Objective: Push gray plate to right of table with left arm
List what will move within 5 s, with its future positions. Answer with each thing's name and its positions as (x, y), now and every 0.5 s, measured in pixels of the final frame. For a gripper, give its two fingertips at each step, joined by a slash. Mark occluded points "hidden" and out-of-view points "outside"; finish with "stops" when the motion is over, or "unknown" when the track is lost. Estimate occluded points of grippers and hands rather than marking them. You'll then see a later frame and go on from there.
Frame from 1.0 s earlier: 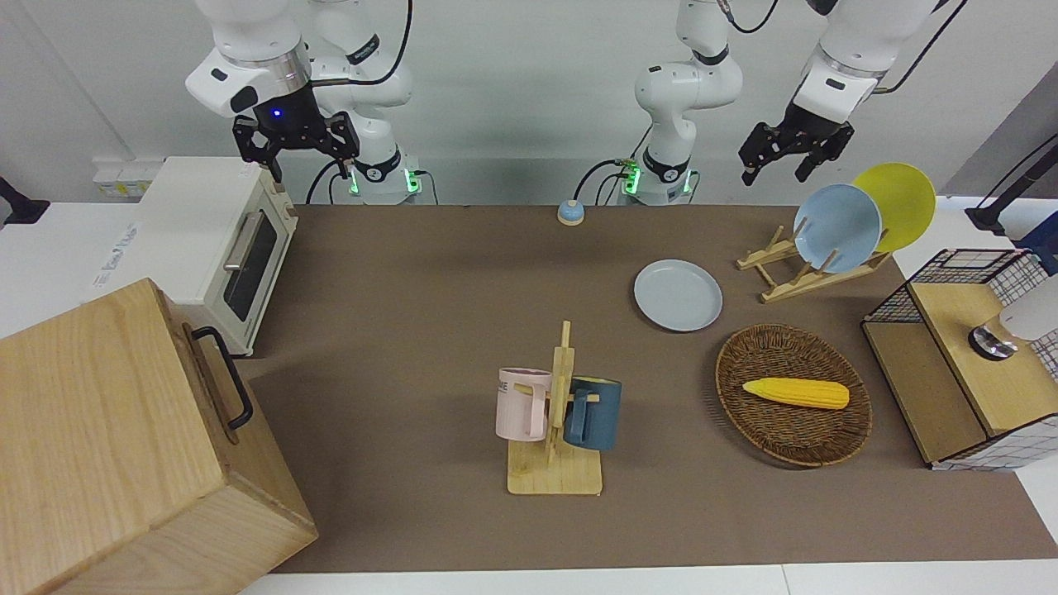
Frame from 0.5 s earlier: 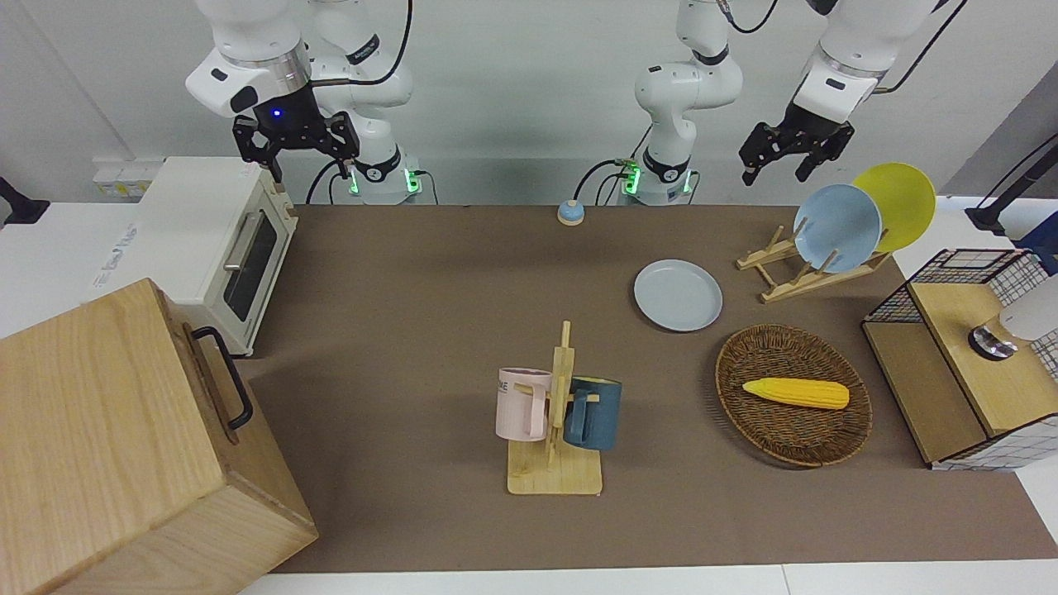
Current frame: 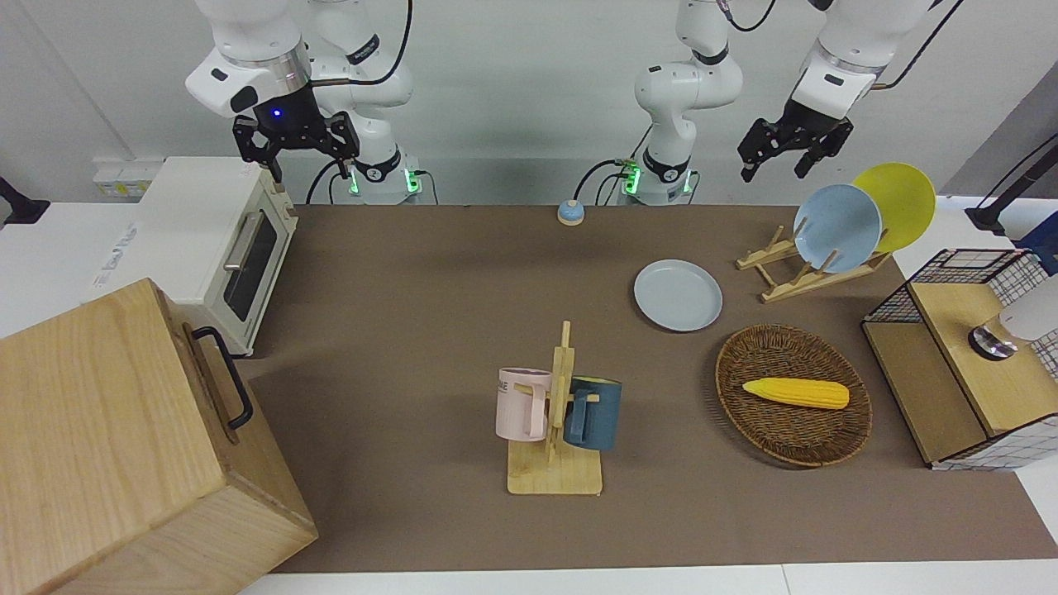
gray plate: (678, 294) (678, 294) (678, 294) (678, 294) (678, 294) (678, 294) (678, 294) (672, 293) (656, 291) (631, 289) (569, 286)
right gripper: (746, 182)/(800, 177) (746, 181)/(800, 177) (747, 184)/(799, 179) (750, 197)/(798, 191) (734, 242)/(775, 235) (724, 253)/(764, 248) (713, 265)/(746, 261) (695, 280)/(714, 279) (684, 281)/(695, 282) (662, 282)/(667, 283) (601, 277)/(606, 279)

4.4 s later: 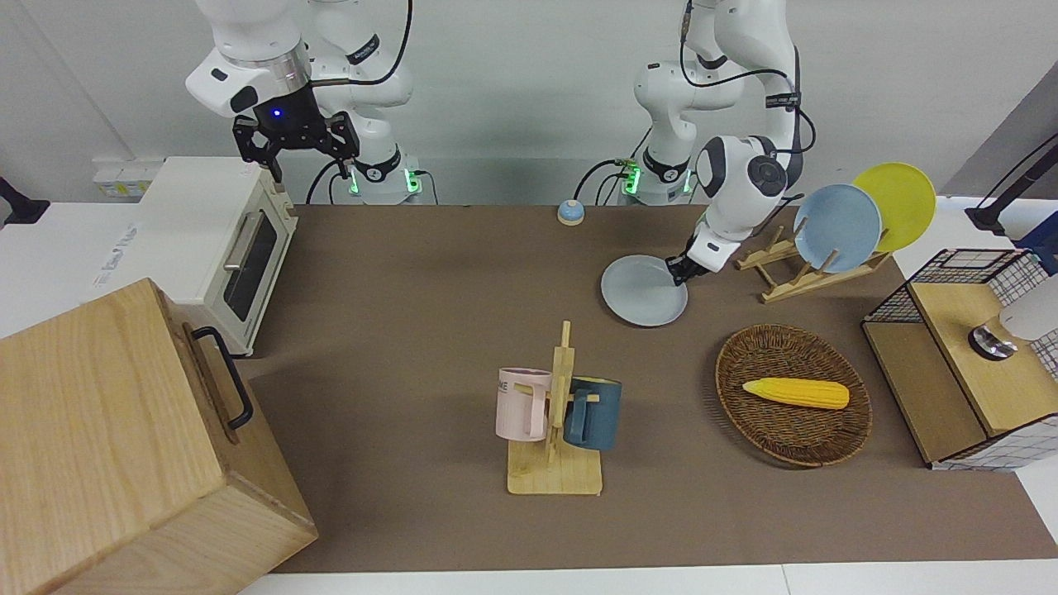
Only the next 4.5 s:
gray plate: (643, 289) (582, 287) (520, 285) (466, 281) stops
right gripper: (674, 283)/(679, 284) (613, 278)/(618, 280) (552, 273)/(557, 275) (499, 268)/(504, 269) (493, 269)/(498, 269) (495, 272)/(522, 269) (627, 264)/(673, 263) (670, 233)/(717, 230) (714, 202)/(761, 198) (749, 177)/(797, 172)

